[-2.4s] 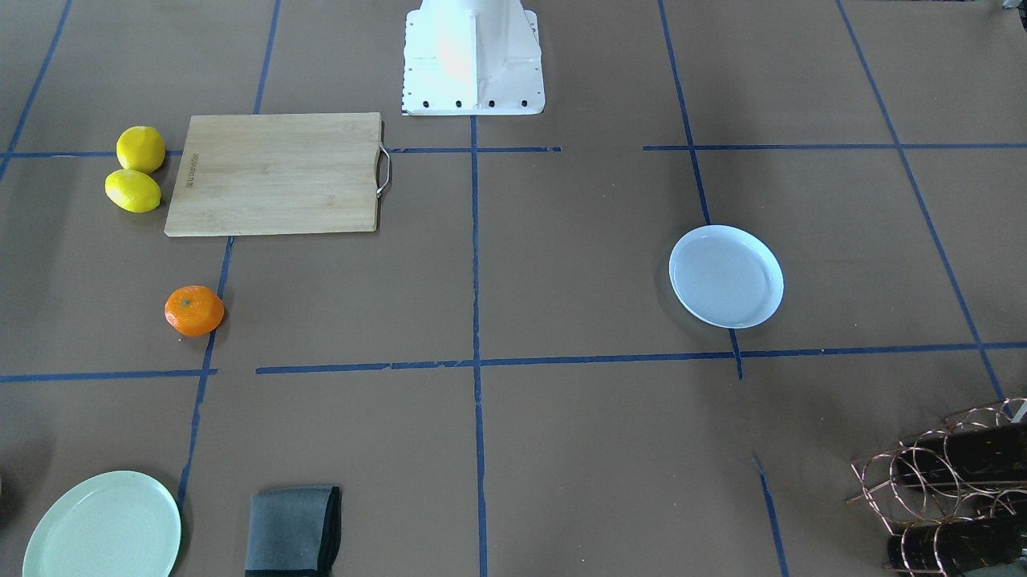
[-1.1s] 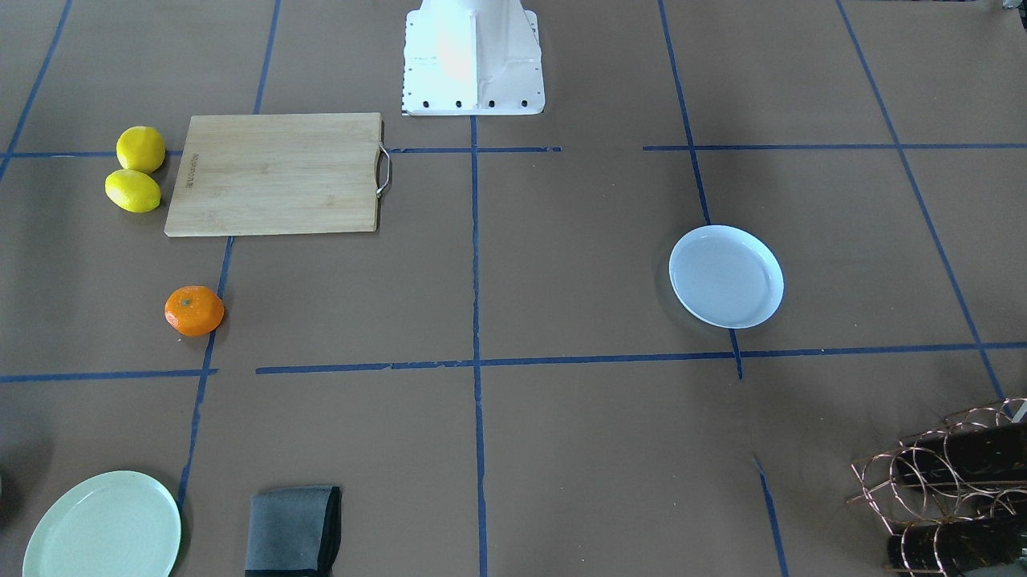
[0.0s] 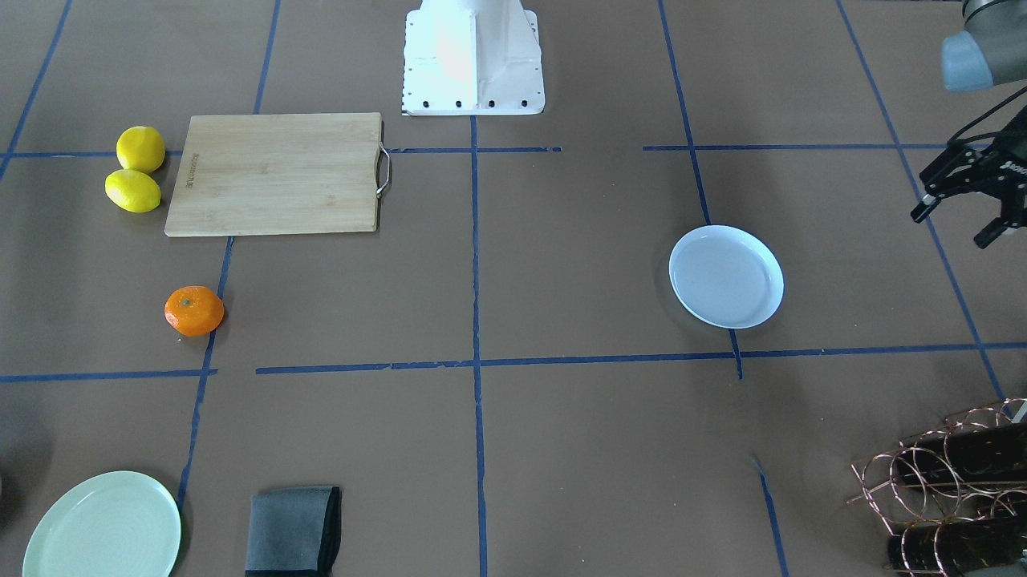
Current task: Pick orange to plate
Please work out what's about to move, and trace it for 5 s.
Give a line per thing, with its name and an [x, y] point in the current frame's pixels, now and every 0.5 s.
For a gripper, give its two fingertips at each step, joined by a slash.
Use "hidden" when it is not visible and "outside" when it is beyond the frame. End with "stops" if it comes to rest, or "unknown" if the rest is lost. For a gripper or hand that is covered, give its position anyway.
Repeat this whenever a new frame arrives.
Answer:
light blue plate: [725, 276] [725, 276] [725, 276] [725, 276] [707, 281] [642, 290] [537, 301] [484, 304] [468, 302] stops
robot's left gripper: [949, 253]/[893, 230] [843, 269]/[794, 264] [800, 279]/[753, 277] [783, 287]/[750, 286] [760, 287]/[757, 287] [707, 304]/[705, 303] [590, 304]/[588, 304] [522, 297]/[520, 297] [539, 294]/[508, 293] [649, 285]/[590, 273] [856, 290]/[787, 271]

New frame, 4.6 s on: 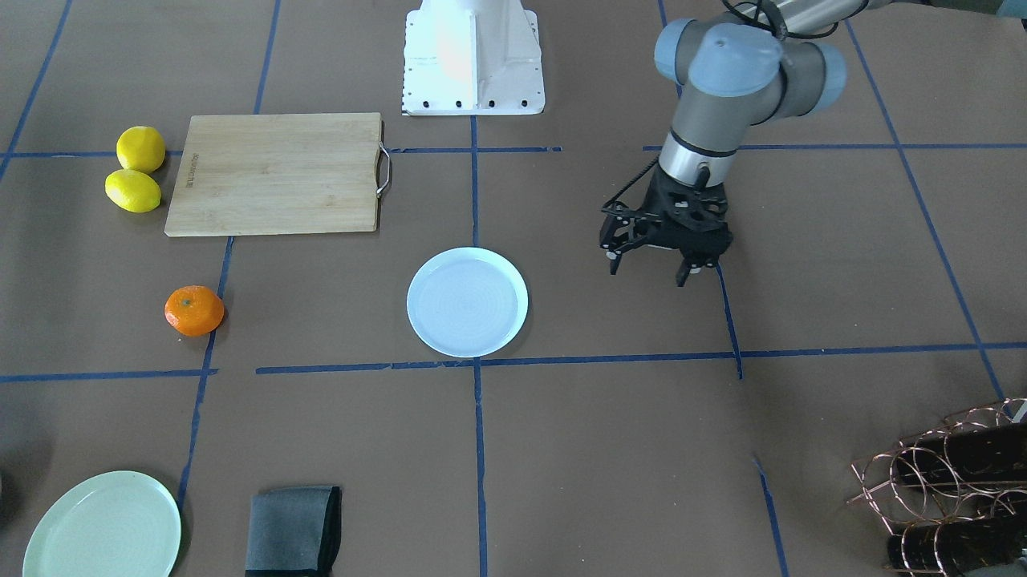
robot's left gripper: [682, 286]/[621, 273] [902, 284]/[831, 266] outside/[967, 238] outside/[1021, 199] outside stops
robot's right gripper: outside outside outside outside outside [103, 263]/[30, 286] [182, 275]/[117, 294] [201, 282]/[138, 300] [212, 291]/[150, 309] [221, 298]/[159, 316] [223, 301]/[167, 318]

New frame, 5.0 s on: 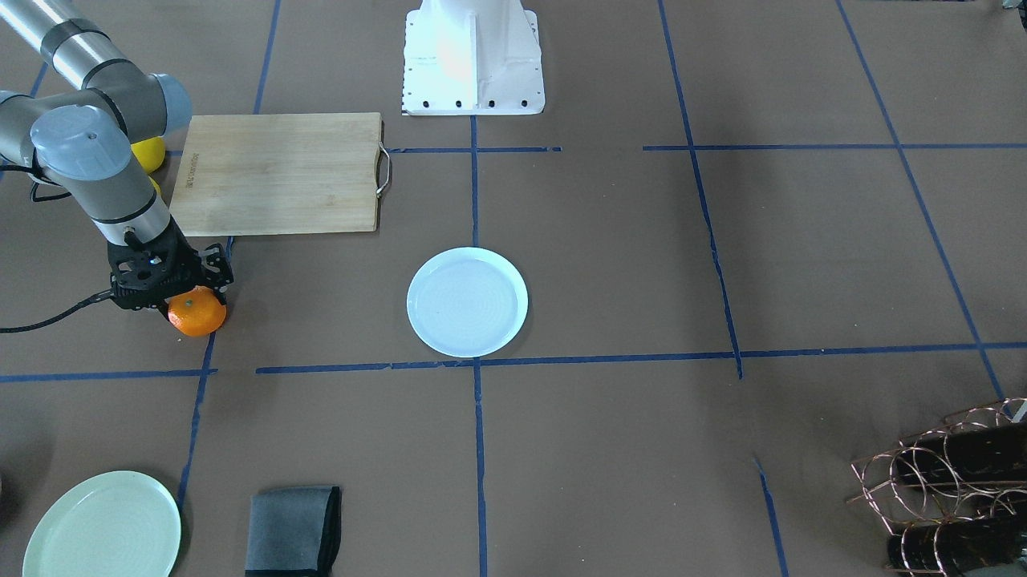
orange: [196, 311] [255, 318] [389, 315] [434, 309] [450, 302] [467, 295] stops
robot's right gripper: [223, 302]/[169, 318] [269, 310]/[222, 325] [413, 308]/[365, 316] [487, 295]/[444, 298] [491, 293]/[442, 297] [481, 296]/[421, 303] [267, 272]/[185, 296] outside outside outside outside

